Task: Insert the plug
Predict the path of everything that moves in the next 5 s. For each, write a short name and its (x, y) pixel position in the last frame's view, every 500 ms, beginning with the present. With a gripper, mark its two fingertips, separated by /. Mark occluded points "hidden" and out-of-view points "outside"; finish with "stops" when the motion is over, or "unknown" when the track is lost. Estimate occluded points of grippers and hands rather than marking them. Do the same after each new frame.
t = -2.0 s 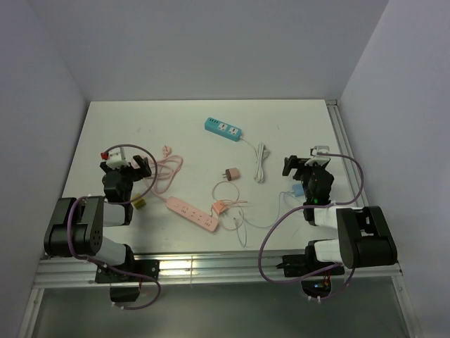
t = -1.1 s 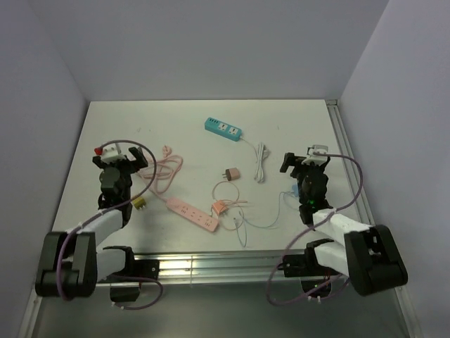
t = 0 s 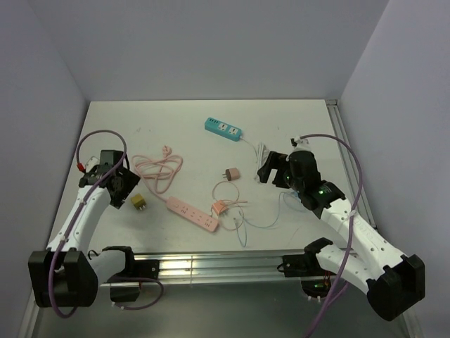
yellow cube plug: (139, 202) (138, 202) (138, 201) (144, 197) (195, 186) (226, 221) (229, 222) hidden hidden (226, 206) (218, 207)
robot's left gripper: (123, 201)/(135, 184) (128, 210)/(140, 195) (132, 211)/(141, 200) (135, 200)/(142, 192) (192, 184)/(200, 183) (222, 217)/(230, 226) (224, 216)/(232, 226) (226, 219)/(234, 229) (225, 220)/(232, 230) (199, 207)/(217, 224) (167, 188)/(187, 186)
robot's right gripper: (259, 171)/(280, 175) (257, 174)/(278, 177) (257, 176)/(278, 180) (251, 183)/(271, 186) (231, 190)/(247, 190) (236, 193)/(247, 190) (235, 216)/(245, 211) (227, 227)/(236, 221) (225, 228)/(229, 226) (225, 214)/(231, 211) (220, 210)/(225, 207)

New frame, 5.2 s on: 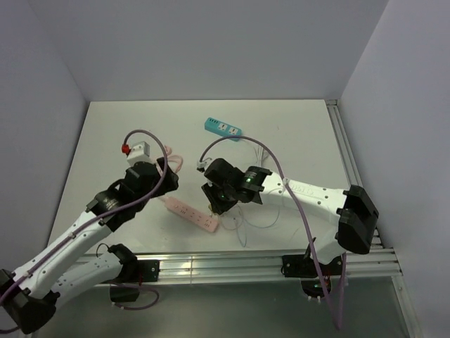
yellow cube plug: (214, 208) hidden hidden hidden hidden hidden hidden hidden hidden hidden (207, 221)
robot's left gripper: (157, 181)/(176, 176) (137, 182)/(155, 168) (134, 186)/(152, 170) (134, 186)/(153, 170) (134, 186)/(152, 170) (133, 186)/(152, 170) (133, 186)/(152, 170) (133, 186)/(152, 170) (133, 186)/(151, 170) (135, 188)/(153, 172) (137, 191)/(155, 174)
robot's right gripper: (214, 210)/(220, 206) (212, 219)/(216, 213) (210, 224)/(214, 218) (208, 223)/(212, 217) (206, 224)/(210, 218) (207, 226)/(211, 220) (207, 224)/(211, 218) (207, 224)/(211, 218) (208, 226)/(212, 221) (205, 225)/(211, 218) (193, 203)/(216, 188)

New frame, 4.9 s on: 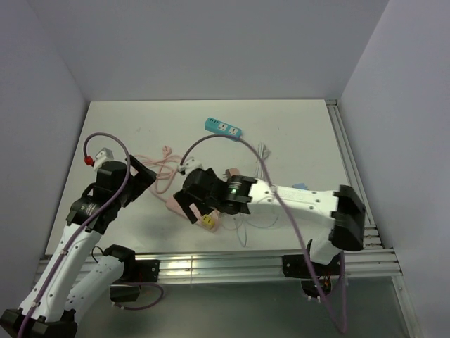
blue charger with cable: (300, 190) hidden (300, 190) (300, 190) (300, 191) (300, 192) (300, 193) hidden hidden (217, 227) (213, 229)
robot's left gripper: (135, 190)/(154, 173) (152, 200)/(168, 184) (163, 208)/(178, 193) (163, 211)/(176, 197) (162, 211)/(175, 197) (163, 212)/(177, 199) (165, 214)/(179, 202) (166, 214)/(180, 205) (178, 219)/(189, 210) (179, 219)/(189, 210) (194, 228)/(205, 221)
robot's right gripper: (189, 212)/(210, 196) (230, 182)/(254, 181) (298, 161)/(318, 176) (298, 168)/(313, 183) (293, 175)/(307, 191) (295, 183)/(308, 199) (294, 187)/(301, 195) (254, 175)/(266, 176) (229, 211)/(238, 204) (218, 235)/(224, 224) (212, 238)/(215, 225)

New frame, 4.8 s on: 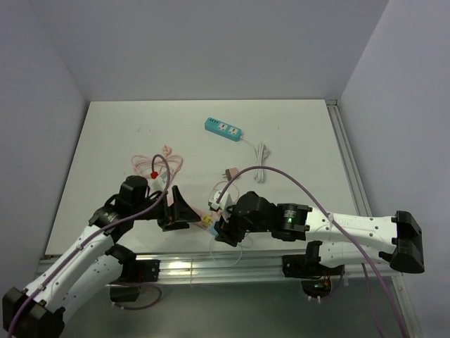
blue charger with cable: (214, 229) (210, 231) (208, 230) (207, 229) (207, 215) (208, 198) (210, 190) stops
robot's left gripper: (189, 225)/(200, 218) (200, 227)/(210, 221) (204, 228)/(211, 224) (207, 225)/(209, 224) (205, 212)/(208, 211) (202, 193)/(204, 193) (209, 189)/(210, 188) (207, 188)/(207, 187) stops
robot's right gripper: (215, 238)/(219, 225) (209, 240)/(213, 227) (208, 237)/(212, 225) (206, 237)/(213, 218) (213, 217)/(228, 202) (215, 206)/(225, 203) (217, 204)/(222, 204) (217, 192)/(221, 192) (214, 187)/(216, 188) (210, 187)/(213, 187) (209, 187)/(211, 187)

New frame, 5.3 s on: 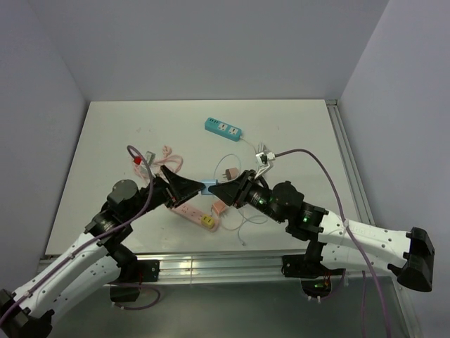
blue charger with cable: (209, 187) (190, 180) hidden hidden hidden hidden hidden hidden hidden hidden hidden
robot's left gripper: (196, 191)/(203, 184) (148, 195)/(160, 183) (116, 199)/(127, 183) (110, 201)/(120, 185) (110, 201)/(120, 186) (109, 201)/(120, 186) (109, 201)/(120, 186) (110, 200)/(120, 185) (111, 200)/(122, 186) (114, 202)/(125, 187) (115, 203)/(126, 188)
robot's right gripper: (210, 186)/(214, 185) (190, 166)/(196, 162) (172, 208)/(176, 202) (182, 211)/(186, 204) (181, 211)/(184, 204) (180, 209)/(184, 202) (181, 208)/(185, 201) (181, 210)/(185, 203) (181, 210)/(186, 204) (182, 213)/(186, 207) (182, 214)/(186, 208)

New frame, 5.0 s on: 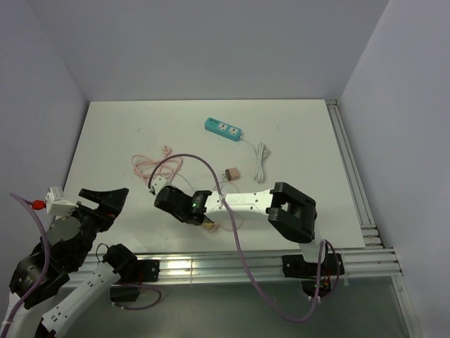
pink-brown plug adapter: (232, 174) (232, 174) (232, 174) (232, 174) (232, 174) (233, 175) (234, 179) (230, 195) (222, 210) stops
robot's left gripper: (115, 203)/(126, 188) (116, 203)/(128, 187) (117, 202)/(129, 187) (129, 201)/(142, 187) (138, 198)/(151, 186) (142, 198)/(155, 186) (160, 194)/(173, 186) (197, 196)/(207, 193) (207, 207)/(215, 205) (212, 212)/(219, 212) (217, 214)/(220, 214)
robot's right gripper: (182, 214)/(186, 208) (177, 224)/(192, 205) (190, 197)/(211, 183) (235, 163)/(253, 163) (227, 170)/(244, 169) (227, 175)/(240, 174) (232, 176)/(243, 175) (225, 202)/(233, 195) (215, 218)/(221, 207) stops

